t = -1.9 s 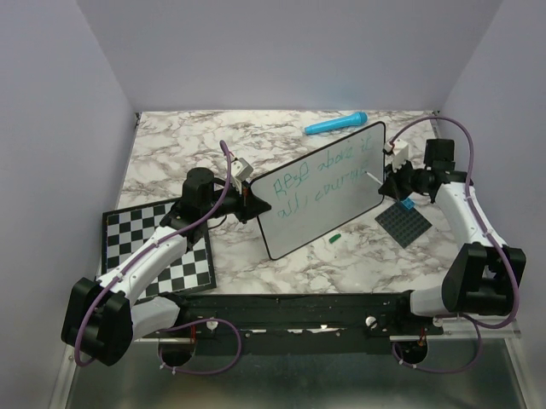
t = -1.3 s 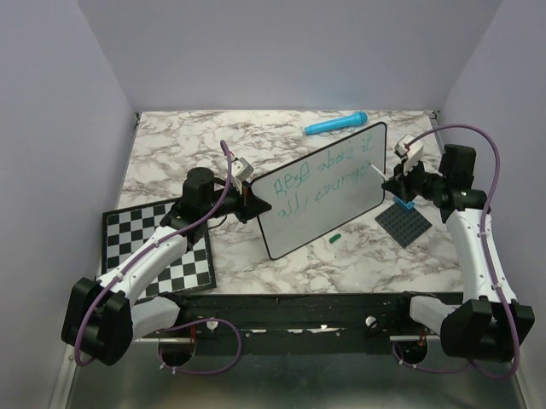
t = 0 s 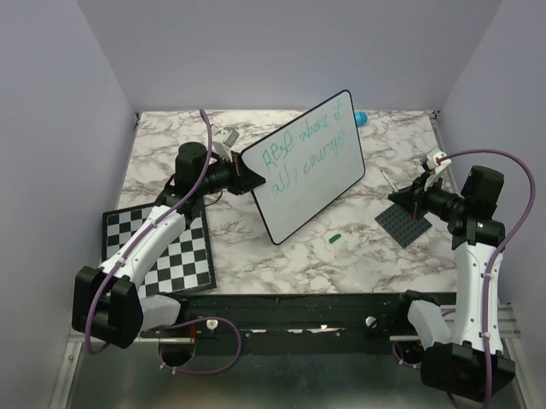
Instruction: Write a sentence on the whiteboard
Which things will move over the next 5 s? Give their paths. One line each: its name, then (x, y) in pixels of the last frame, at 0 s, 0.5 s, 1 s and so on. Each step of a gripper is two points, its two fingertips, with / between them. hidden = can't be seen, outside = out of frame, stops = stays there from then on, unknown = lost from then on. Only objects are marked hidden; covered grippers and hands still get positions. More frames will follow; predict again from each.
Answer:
whiteboard: (307, 165) (295, 157) (290, 153) (286, 153) (288, 157) (283, 164) (282, 166) (282, 164) (279, 161) (277, 156) (273, 149)
white marker pen: (394, 188) (393, 191) (391, 193) (389, 195) (389, 196) (389, 196) (388, 197) stops
robot's left gripper: (265, 177)/(265, 177) (254, 154)/(254, 154) (243, 160)/(243, 160) (238, 164)/(238, 164) (240, 168)/(240, 168) (232, 171)/(232, 171) (231, 174)/(231, 174) (230, 166)/(230, 166) (228, 161)/(228, 161) (227, 153)/(227, 153) (221, 144)/(221, 144)
robot's right gripper: (392, 194)/(392, 193) (390, 197)/(391, 196) (388, 200)/(388, 199) (386, 201)/(387, 200) (386, 201)/(386, 201) (385, 201)/(386, 201) (384, 203)/(385, 203) stops

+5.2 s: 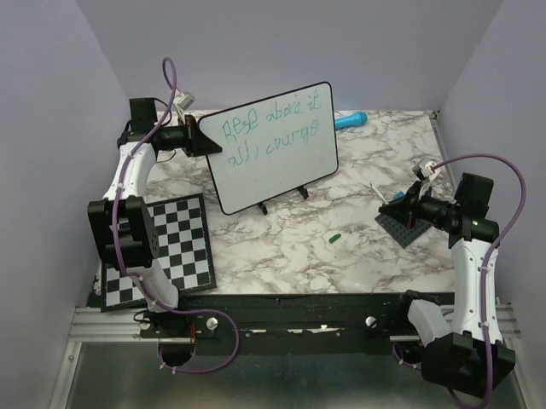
whiteboard: (271, 147) (272, 153) (264, 156) stops
white marker pen: (386, 200) (385, 201) (385, 201) (385, 201) (384, 201) (384, 202) (385, 202) (388, 202) (389, 202) (389, 203) (378, 212)
robot's left gripper: (220, 146)/(220, 146) (218, 160)/(218, 160) (212, 164)/(216, 167) (204, 162)/(212, 168) (195, 157)/(210, 166) (161, 164)/(185, 165) (235, 182)/(253, 190) (318, 237)/(330, 246) (333, 234)/(339, 240) (333, 238)/(336, 240) (317, 247)/(317, 247)

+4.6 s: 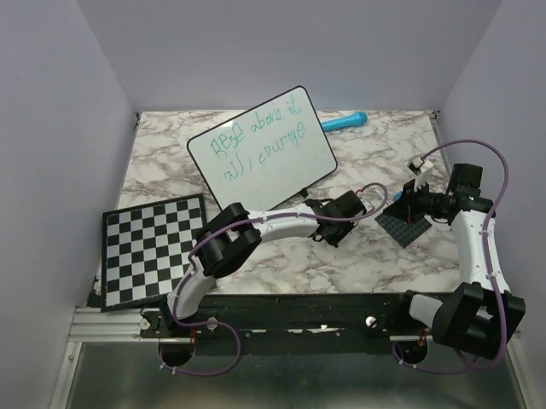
white marker pen: (389, 203) (376, 214) (363, 226) (351, 237) (343, 243) (341, 245) (339, 246) (342, 243) (349, 237) stops
robot's left gripper: (334, 240)/(334, 240) (313, 248)/(313, 248) (309, 248)/(309, 248) (307, 248)/(307, 248) (305, 250)/(305, 250) (305, 253)/(305, 253) (306, 253)/(306, 253) (296, 236)/(298, 243) (306, 233)/(307, 245) (310, 238)/(310, 245) (316, 240)/(316, 246)
robot's right gripper: (386, 210)/(387, 209) (383, 219)/(383, 219) (360, 232)/(360, 231) (345, 247)/(346, 246) (340, 252)/(340, 252) (338, 253)/(338, 253) (336, 256)/(336, 256) (342, 247)/(342, 246) (346, 243)/(346, 242) stops

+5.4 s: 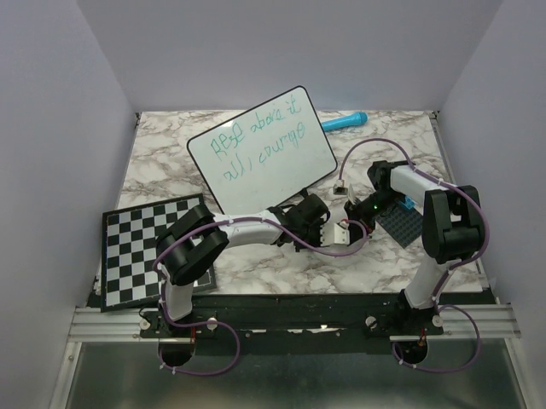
white marker pen: (351, 236) (351, 236) (347, 238) (342, 240) (344, 238) (346, 236) (346, 236) (346, 235) (346, 235) (346, 235) (338, 239)
green marker cap: hidden hidden hidden hidden hidden (243, 285) (254, 239) (254, 239) (254, 239) (254, 239) (262, 243)
robot's left gripper: (312, 242)/(312, 246) (309, 242)/(309, 242) (307, 239)/(307, 239) (316, 236)/(316, 236) (313, 239)/(313, 239) (290, 211)/(293, 217) (270, 197)/(285, 208) (251, 229)/(266, 231) (254, 231)/(262, 231) (250, 236)/(257, 236) (259, 241)/(261, 240)

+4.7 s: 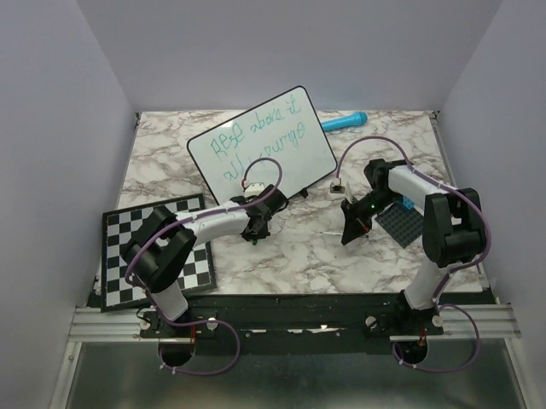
white marker pen: (346, 235) (333, 242) (316, 247) (308, 253) (308, 253) (320, 241) (335, 226) (341, 222) (342, 222) (343, 223) (350, 221)
green marker cap: (254, 239) (266, 247) (275, 252) (278, 252) (278, 252) hidden hidden hidden hidden hidden hidden
robot's left gripper: (254, 236)/(256, 236) (266, 245)/(267, 244) (272, 250)/(273, 249) (276, 251)/(277, 250) (275, 251)/(276, 249) (268, 242)/(277, 230) (265, 238)/(270, 260) (275, 241)/(272, 259) (283, 247)/(280, 255) (281, 248)/(278, 256) (271, 249)/(269, 257)
robot's right gripper: (343, 241)/(343, 241) (336, 251)/(337, 251) (313, 253)/(313, 252) (307, 261)/(307, 261) (307, 260)/(307, 260) (318, 247)/(318, 246) (331, 231)/(331, 231) (337, 227)/(337, 227) (338, 228)/(338, 227) (338, 229)/(338, 228) (349, 226)/(349, 225)

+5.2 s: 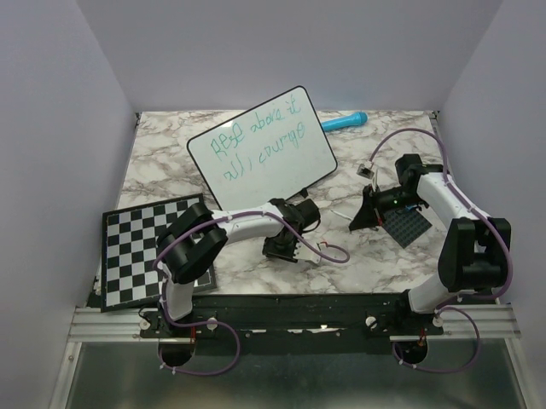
white marker pen: (354, 220) (354, 220) (353, 221) (350, 224) (325, 238) (317, 241) (314, 242) (312, 243) stops
robot's left gripper: (271, 250)/(269, 256) (274, 248)/(273, 256) (280, 251)/(280, 251) (280, 251)/(280, 251) (276, 249)/(276, 249) (276, 248)/(276, 248) (279, 248)/(279, 248) stops
robot's right gripper: (350, 226)/(350, 226) (350, 227)/(350, 226) (350, 227)/(350, 226) (346, 231)/(346, 231) (321, 246)/(321, 246) (314, 252)/(314, 252) (310, 252)/(311, 252) (310, 254)/(310, 254) stops

